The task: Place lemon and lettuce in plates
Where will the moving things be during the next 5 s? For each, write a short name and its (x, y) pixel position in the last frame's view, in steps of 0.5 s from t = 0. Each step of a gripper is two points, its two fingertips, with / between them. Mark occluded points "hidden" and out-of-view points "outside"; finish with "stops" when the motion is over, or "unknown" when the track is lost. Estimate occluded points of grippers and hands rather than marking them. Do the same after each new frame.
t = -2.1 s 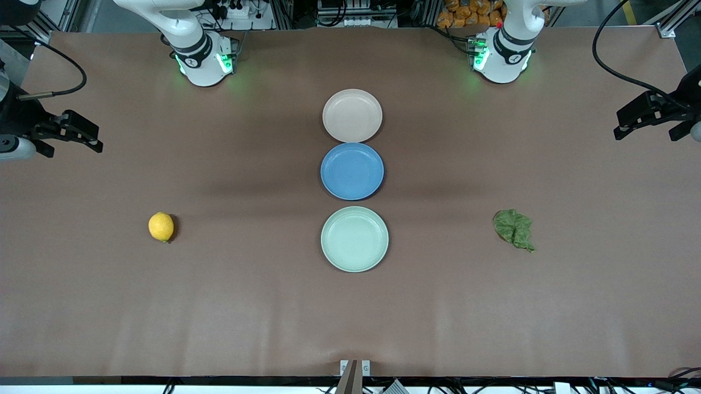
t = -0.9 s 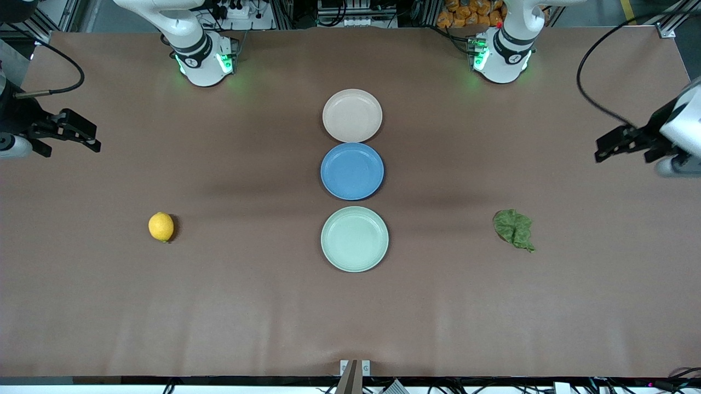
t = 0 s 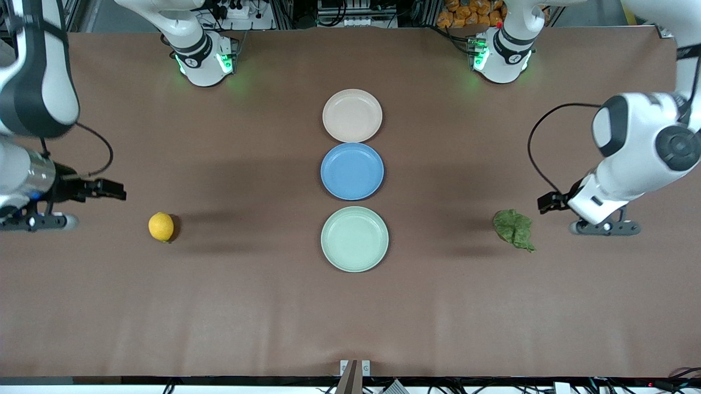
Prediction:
yellow lemon: (161, 227) (161, 227) (161, 227) (161, 227) (161, 227) (163, 226) (182, 213) (205, 198) (229, 184) (266, 161) (321, 138)
green lettuce leaf: (514, 229) (514, 229) (514, 229) (514, 229) (517, 230) (511, 233) (473, 236) (429, 239) (372, 235) (358, 239) (359, 236)
robot's left gripper: (542, 212)/(577, 213) (525, 226)/(556, 227) (515, 231)/(538, 231) (514, 232)/(531, 233) (520, 233)/(520, 233) (517, 237)/(518, 237) (485, 235)/(486, 235) (429, 231)/(430, 231) (371, 227)/(371, 227) (354, 232)/(363, 232) (370, 243)/(401, 241)
robot's right gripper: (87, 199)/(124, 197) (107, 226)/(141, 224) (136, 224)/(165, 220) (148, 223)/(176, 219) (154, 224)/(174, 222) (156, 224)/(175, 221) (167, 212)/(187, 210) (198, 194)/(219, 194) (223, 178)/(244, 180) (258, 155)/(278, 159) (314, 129)/(334, 136)

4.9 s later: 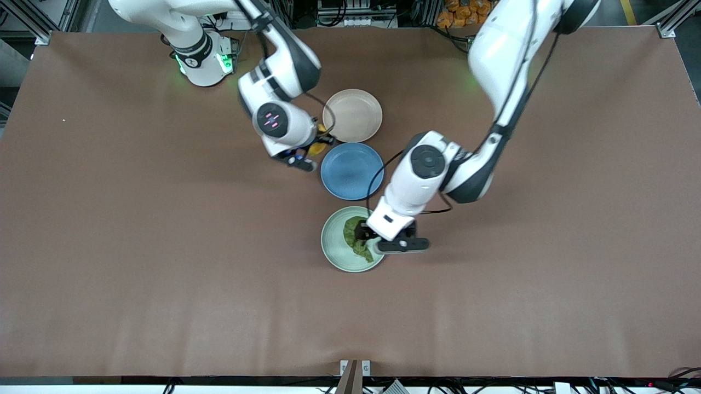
yellow lemon: (318, 141) (336, 120) (346, 112) stops
robot's left gripper: (362, 243)/(391, 242) (435, 229)/(473, 226) (531, 196)/(574, 195) (575, 164)/(621, 160) (595, 155)/(642, 149) (596, 150)/(643, 144) (590, 148)/(637, 143) (589, 146)/(637, 142) (592, 144)/(640, 140) (592, 144)/(640, 140) (599, 140)/(647, 137)
robot's right gripper: (308, 132)/(328, 139) (332, 111)/(350, 118) (343, 101)/(360, 108) (338, 102)/(361, 112) (332, 116)/(356, 128) (285, 157)/(311, 167) (252, 179)/(279, 185) (219, 185)/(248, 188) (184, 184)/(214, 182) (160, 181)/(194, 175) (129, 173)/(167, 168)

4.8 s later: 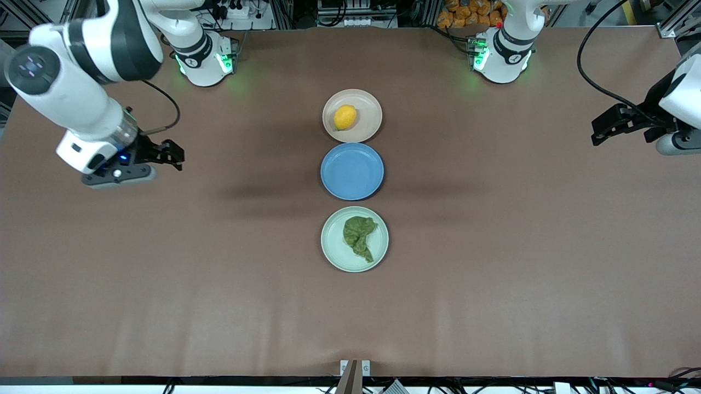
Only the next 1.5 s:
robot's right gripper: (143, 174)/(180, 168) (94, 167)/(135, 164) (53, 140)/(96, 139) (37, 139)/(84, 137)

